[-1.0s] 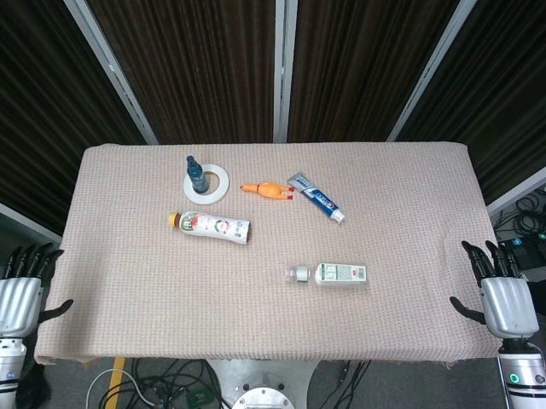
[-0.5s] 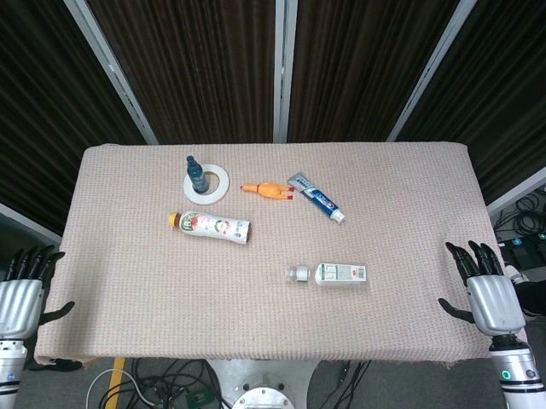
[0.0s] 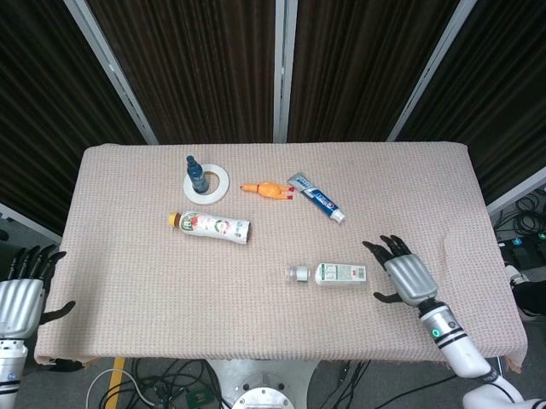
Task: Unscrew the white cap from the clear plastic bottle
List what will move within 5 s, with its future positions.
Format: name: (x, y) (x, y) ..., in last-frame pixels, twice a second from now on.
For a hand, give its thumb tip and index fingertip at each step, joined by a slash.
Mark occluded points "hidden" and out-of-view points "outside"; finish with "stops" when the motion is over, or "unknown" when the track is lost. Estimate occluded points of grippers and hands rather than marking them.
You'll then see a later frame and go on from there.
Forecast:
clear plastic bottle: (329, 274) (328, 273) (323, 270) (309, 263) (284, 260) (269, 264) (264, 265) stops
white bottle cap: (288, 274) (288, 275) (281, 268) (265, 258) (237, 255) (221, 261) (217, 262) (215, 264) stops
left robot hand: (75, 302)/(66, 252) (74, 301)/(65, 251) (84, 294)/(79, 243) (127, 279)/(132, 229) (189, 275)/(202, 226) (209, 272)/(224, 224) (215, 274)/(229, 225) (217, 276)/(231, 226) stops
right robot hand: (375, 294)/(363, 243) (340, 288)/(331, 254) (333, 285)/(327, 255) (317, 279)/(313, 249) (291, 277)/(288, 246) (277, 281)/(273, 250) (273, 282)/(268, 251) (272, 283)/(267, 252) stops

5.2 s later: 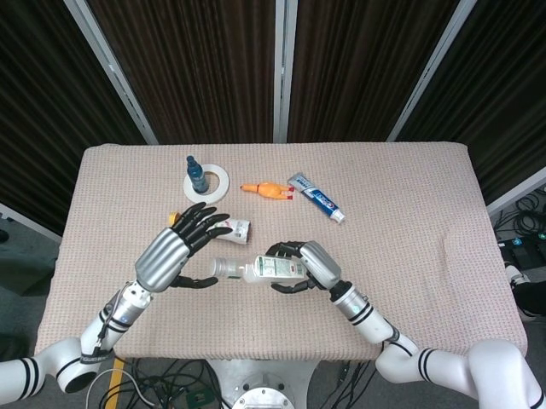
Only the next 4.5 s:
clear plastic bottle: (262, 268) (263, 268) (264, 267) (264, 267) (264, 267) (264, 268) (281, 265) (303, 261) (314, 263) (305, 264)
white bottle cap: (214, 267) (215, 267) (215, 265) (215, 265) (215, 266) (214, 267) (202, 264) (186, 260) (186, 270) (187, 270)
left robot hand: (218, 279)/(232, 230) (217, 282)/(230, 239) (214, 281)/(226, 251) (216, 278)/(227, 253) (217, 277)/(226, 257) (216, 277)/(223, 258) (202, 274)/(209, 255) (184, 270)/(193, 251) (181, 284)/(199, 251) (157, 264)/(168, 219)
right robot hand: (271, 285)/(265, 254) (272, 285)/(266, 254) (273, 285)/(268, 253) (273, 285)/(268, 253) (273, 285)/(268, 253) (274, 285)/(269, 254) (291, 281)/(285, 251) (311, 276)/(306, 247) (323, 279)/(318, 250) (325, 279)/(312, 234)

